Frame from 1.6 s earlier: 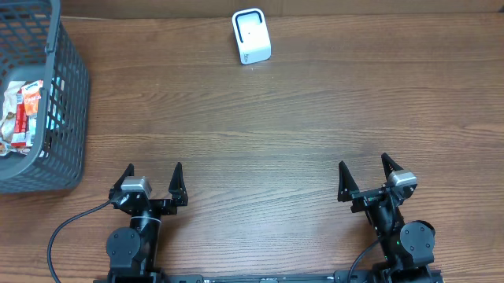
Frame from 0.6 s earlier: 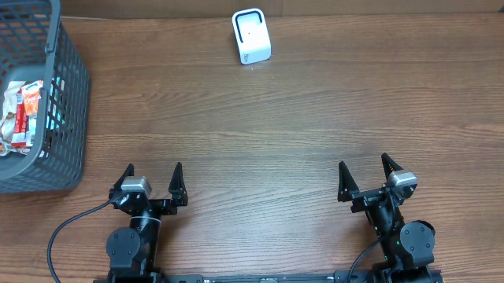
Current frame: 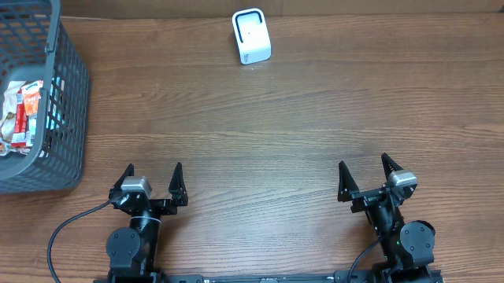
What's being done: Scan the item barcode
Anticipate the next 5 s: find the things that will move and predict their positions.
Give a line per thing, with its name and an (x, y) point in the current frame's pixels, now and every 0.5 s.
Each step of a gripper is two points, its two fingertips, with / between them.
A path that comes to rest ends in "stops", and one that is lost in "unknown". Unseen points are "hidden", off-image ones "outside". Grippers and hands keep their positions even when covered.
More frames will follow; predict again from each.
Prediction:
robot's left gripper: (138, 166)/(178, 165) (138, 166)/(178, 165) (138, 167)/(179, 167) (131, 174)/(176, 175) (123, 103)/(172, 107) outside/(48, 36) outside/(18, 79) (16, 114)/(55, 101) (34, 123)/(68, 109) (38, 121)/(68, 109) (48, 122)/(64, 115)

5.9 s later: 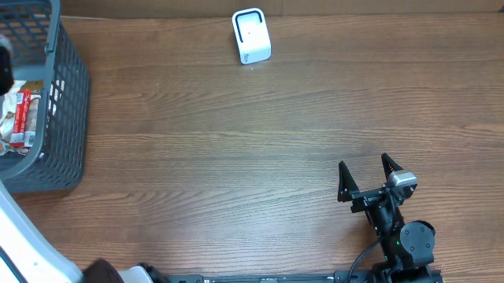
green-lidded jar: hidden (142, 73) (210, 135) (250, 172) hidden hidden hidden (239, 166) (239, 159) (238, 152) (237, 148)
teal wipes packet: hidden (127, 53) (213, 101) (273, 142) (281, 151) (273, 168) stops
small orange packet: hidden (115, 58) (208, 104) hidden hidden (295, 140) stops
robot's left gripper: outside/(3, 56) (127, 79)/(151, 78) (217, 131)/(235, 133) (252, 153)/(269, 156) (264, 158)/(290, 164) (265, 141)/(302, 151) (225, 168)/(263, 178) (208, 167)/(244, 174) (191, 158)/(228, 160) (203, 140)/(240, 139) (210, 142)/(246, 139)

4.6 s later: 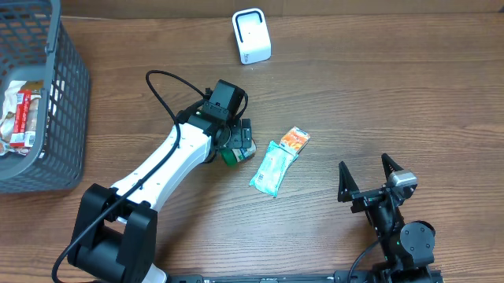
beige and brown snack pouch: (25, 118) (25, 118) (25, 118) (25, 118) (25, 118) (25, 118) (25, 118) (25, 118) (24, 113) (10, 97) (80, 89)
red stick packet: (20, 119) (20, 119) (20, 119) (20, 119) (20, 119) (20, 119) (20, 119) (21, 120) (19, 116) hidden (122, 94)
robot's left gripper: (206, 138)/(242, 136) (212, 139)/(247, 132) (195, 130)/(230, 124) (195, 125)/(226, 140) (9, 3)/(74, 1) outside/(12, 92) (11, 126)/(50, 118) (20, 129)/(53, 123) (34, 125)/(42, 124) outside (82, 78)/(86, 77)

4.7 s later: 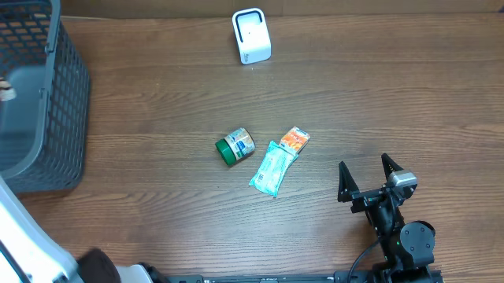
beige and brown snack pouch: (2, 88) (132, 89) (165, 128) (186, 158) stops
red stick packet: hidden (122, 94) (156, 132) (177, 161) stops
robot's left gripper: outside (135, 102)/(139, 101) (181, 144)/(183, 143) (179, 164)/(192, 162) (165, 157)/(202, 150) (121, 115)/(161, 102) (98, 119)/(138, 103) stops

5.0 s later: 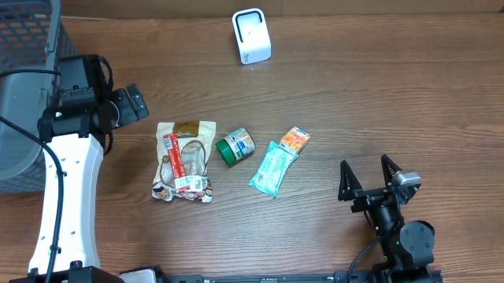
robot's right gripper: (344, 163)/(381, 157) (369, 140)/(411, 140) (318, 92)/(343, 97) (219, 133)/(253, 146) (233, 132)/(245, 126) (230, 112)/(233, 109) (252, 140)/(256, 137) (229, 122)/(257, 109) (232, 135)/(260, 128) (226, 140)/(253, 133) (226, 141)/(252, 133)

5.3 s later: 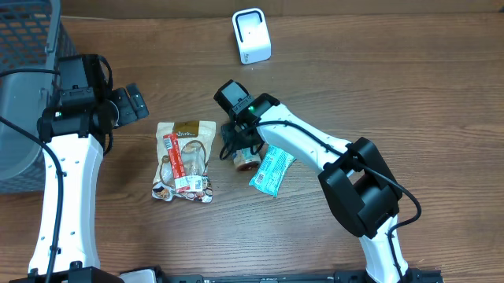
green-lidded jar: (245, 152) (245, 141) (246, 135) (246, 130) (247, 128) (248, 129) (240, 123) stops
robot's right gripper: (231, 143)/(251, 137) (231, 129)/(252, 124) (233, 122)/(257, 118) (235, 106)/(261, 103) (241, 114)/(262, 110) (243, 122)/(264, 117) (228, 111)/(249, 103) (228, 115)/(249, 106) (229, 117)/(249, 108) (222, 118)/(255, 104) (232, 118)/(269, 103)

